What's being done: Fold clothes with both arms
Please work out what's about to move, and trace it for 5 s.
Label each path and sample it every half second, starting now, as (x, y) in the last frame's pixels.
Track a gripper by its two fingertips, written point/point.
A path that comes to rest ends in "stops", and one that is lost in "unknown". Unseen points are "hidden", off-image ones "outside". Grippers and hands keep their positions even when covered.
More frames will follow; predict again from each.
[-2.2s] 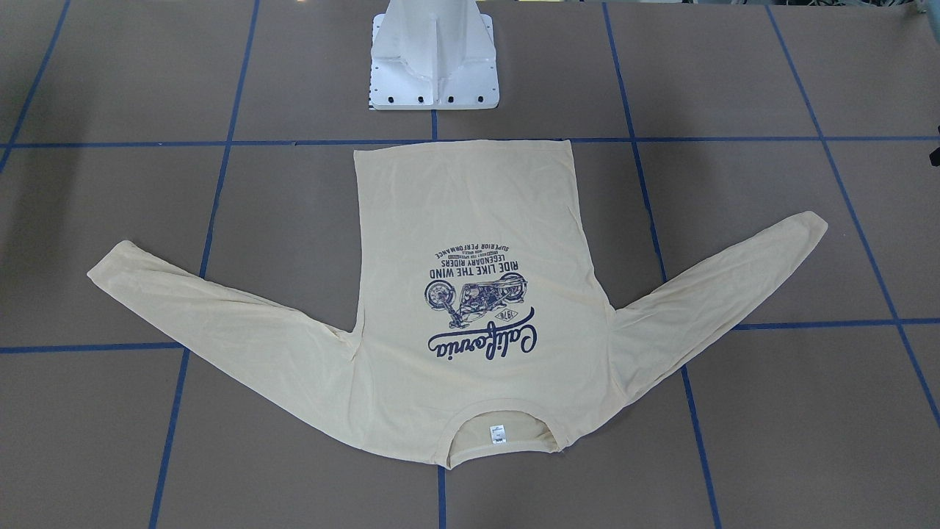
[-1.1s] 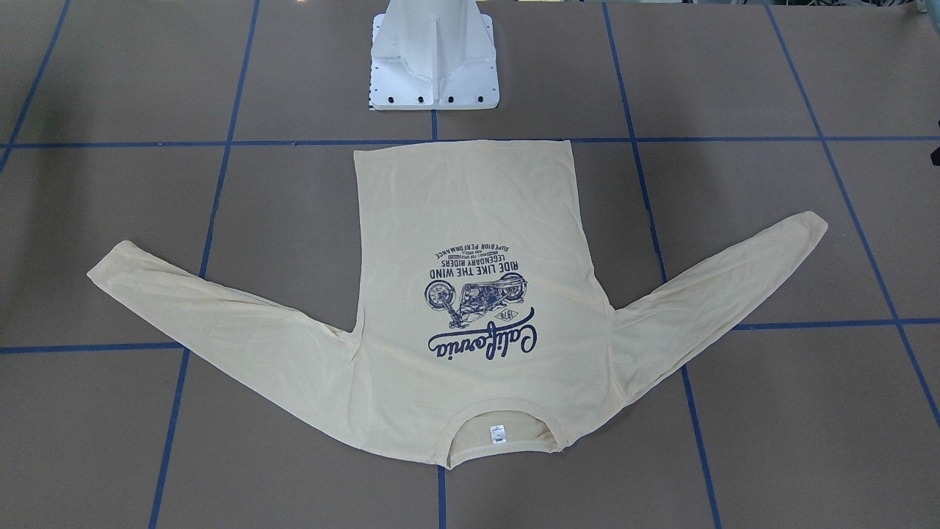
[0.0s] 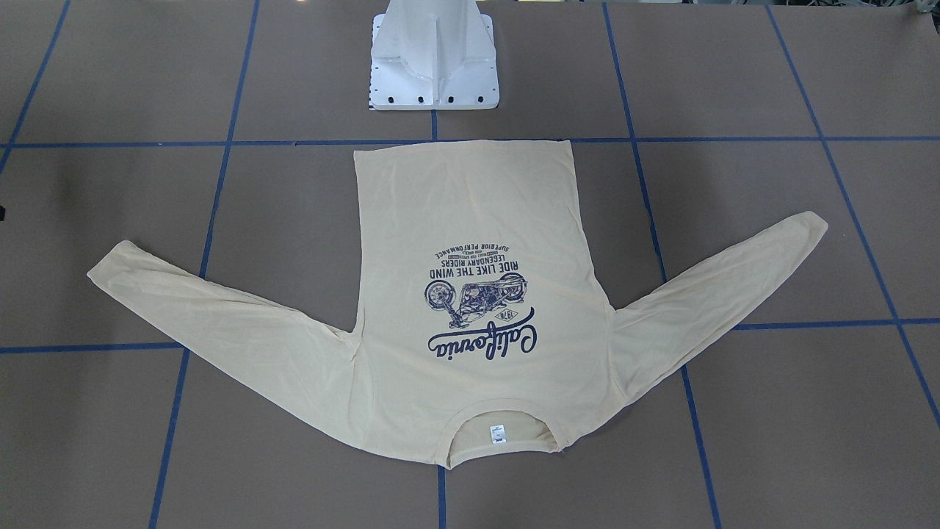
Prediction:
cream long-sleeve shirt: (464, 310) (464, 310) (464, 310) (464, 310) (464, 310) (464, 310) (464, 310) (474, 311) (484, 311) (496, 308) (507, 306)
robot's right gripper: outside (103, 248)/(47, 256) (114, 271)/(74, 275) (115, 275)/(80, 279) (113, 276)/(89, 278) (105, 277)/(98, 277) (108, 269)/(107, 269) (156, 262)/(156, 262) (298, 264)/(298, 264) (469, 284)/(469, 284) (593, 269)/(592, 269)

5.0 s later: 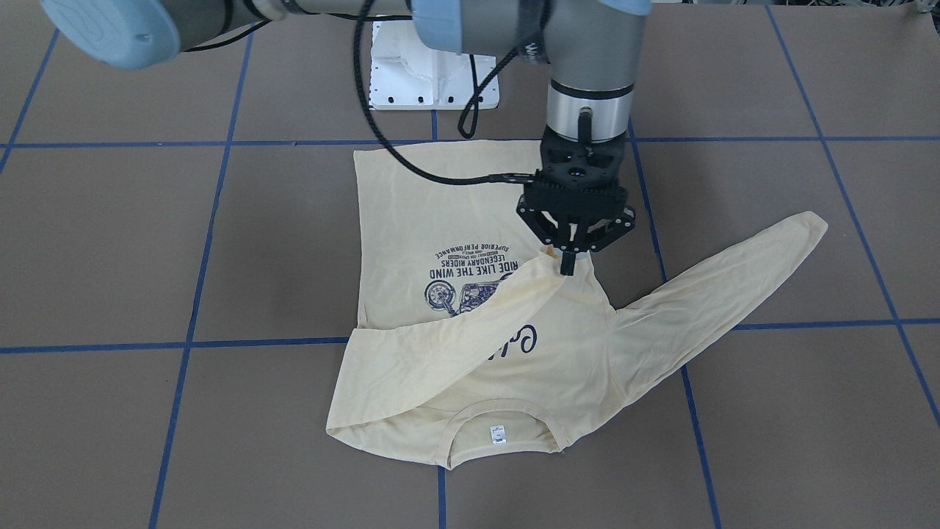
robot's left gripper: outside outside outside outside/(882, 220) (900, 226)/(843, 202) (886, 224)/(831, 205) (881, 239)/(828, 222) (863, 234)/(821, 220) (850, 229)/(816, 217) (843, 232)/(810, 220) (835, 237)/(806, 225)
robot's right gripper: (586, 270)/(586, 270) (662, 275)/(642, 272) (705, 273)/(635, 263) (611, 270)/(543, 260) (436, 263)/(372, 262) (267, 244)/(200, 254) (147, 235)/(80, 250) (130, 231)/(63, 247) stops

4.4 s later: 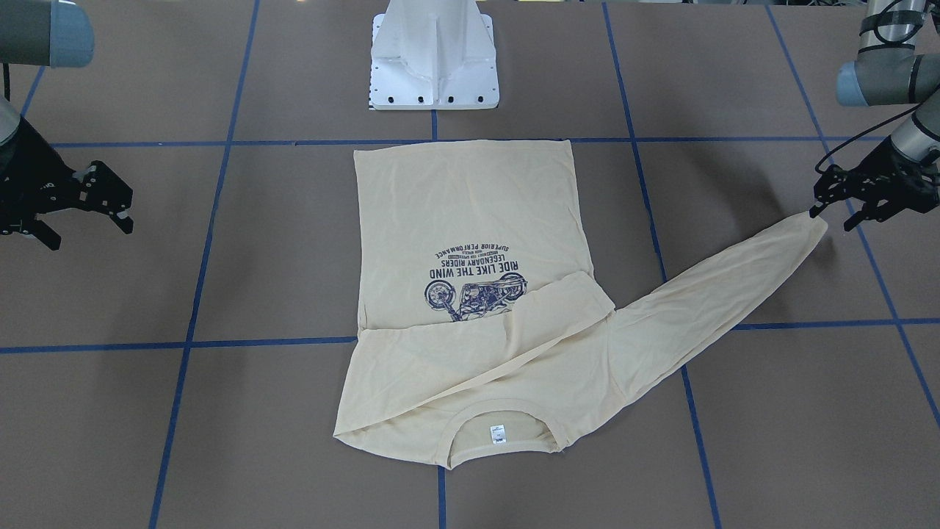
cream long-sleeve shirt: (510, 306) (510, 306) (510, 306) (509, 306) (508, 306) (505, 307) (494, 309) (484, 310) stops
robot's left gripper: (844, 230)/(811, 218) (837, 237)/(807, 225) (826, 235)/(802, 225) (816, 233)/(803, 227) (796, 225)/(795, 225) (756, 232)/(755, 232) (669, 249)/(667, 249) (497, 250)/(496, 249) (385, 264)/(383, 264) (394, 265)/(352, 261) (431, 250)/(373, 242)
robot's right gripper: (129, 230)/(62, 245) (128, 231)/(61, 246) (128, 231)/(61, 245) (128, 230)/(61, 245) (129, 230)/(62, 245) (129, 231)/(62, 245) (131, 231)/(64, 246) (132, 232)/(65, 247) (132, 232)/(65, 247) (133, 233)/(65, 247) (147, 233)/(81, 245)

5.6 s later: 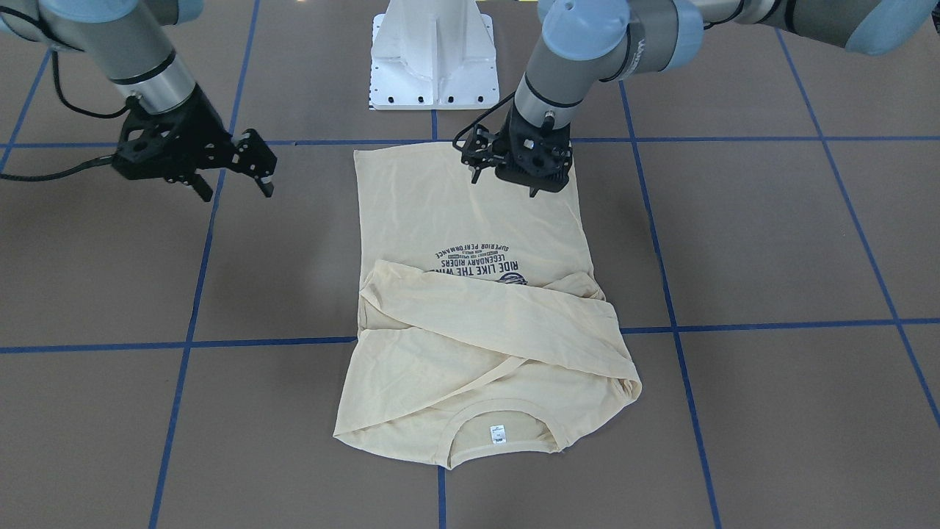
robot's left gripper: (527, 197)/(474, 184) (565, 163)/(517, 152) (573, 151)/(532, 146) (569, 152)/(542, 152) (574, 152)/(551, 153) (571, 150)/(553, 150) (567, 150)/(558, 150) (569, 150)/(567, 150) stops
robot's right gripper: (270, 194)/(214, 198) (339, 150)/(290, 150) (357, 134)/(311, 133) (359, 132)/(313, 131) (359, 132)/(313, 131) (359, 131)/(313, 131) (360, 130)/(313, 130) (361, 129)/(314, 129) (365, 133)/(320, 132) (374, 145)/(352, 145) (369, 156)/(350, 156)

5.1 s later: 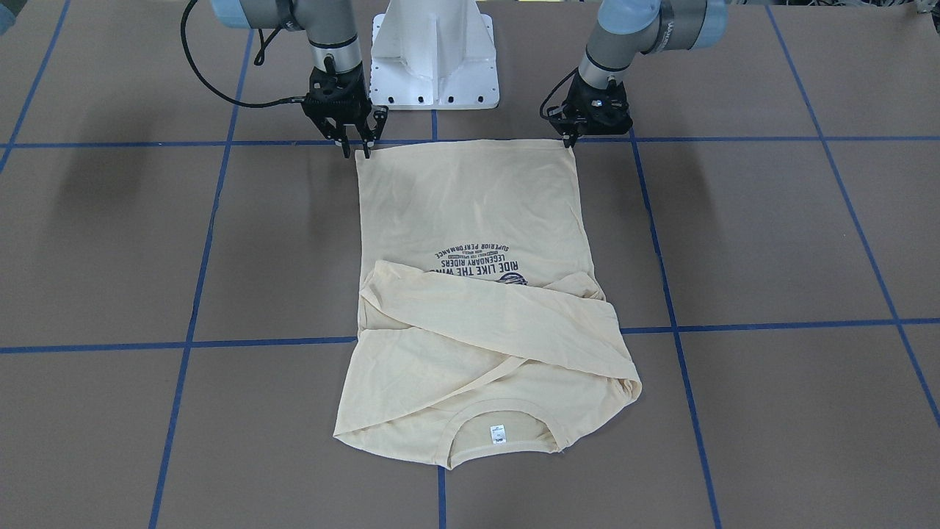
cream long-sleeve shirt: (480, 309) (480, 307) (480, 305) (480, 303) (461, 219) (454, 194) (456, 210) (457, 220) stops
robot's left gripper: (567, 148)/(566, 148) (566, 147)/(565, 147) (565, 145)/(564, 145) (555, 100)/(554, 100) outside (547, 19)/(546, 19) (560, 101)/(559, 101) (561, 155)/(560, 155) (578, 213)/(577, 213) (583, 236)/(582, 236) (583, 236)/(582, 236)
robot's right gripper: (368, 158)/(349, 157) (366, 160)/(349, 160) (361, 157)/(361, 157) (346, 127)/(346, 127) (304, 29)/(304, 29) (328, 52)/(328, 52) (332, 128)/(332, 128) (344, 185)/(344, 185) (345, 240)/(345, 240) (334, 256)/(334, 256) (330, 261)/(330, 261)

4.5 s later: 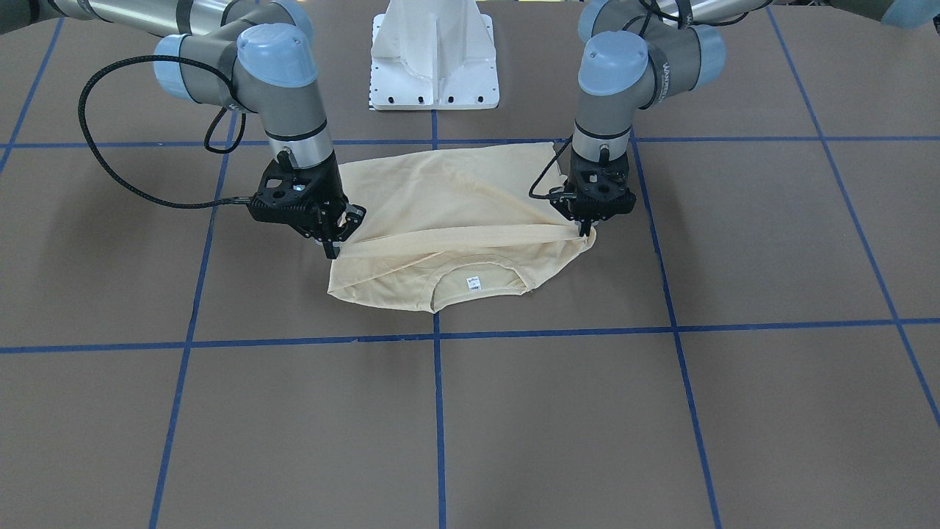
cream long-sleeve shirt: (457, 223) (457, 223) (457, 223) (457, 223) (457, 223) (457, 223) (457, 223) (457, 223) (457, 223) (473, 229) (517, 276)
robot's left gripper: (583, 236)/(582, 236) (583, 236)/(582, 236) (592, 237)/(580, 237) (617, 212)/(566, 205) (602, 171)/(555, 163) (578, 154)/(536, 148) (566, 154)/(535, 149) (555, 156)/(533, 152) (545, 153)/(545, 153) (586, 186)/(585, 186) (636, 300)/(635, 300)
robot's right gripper: (334, 256)/(334, 256) (330, 262)/(330, 262) (346, 266)/(322, 264) (348, 263)/(293, 259) (305, 270)/(248, 269) stops

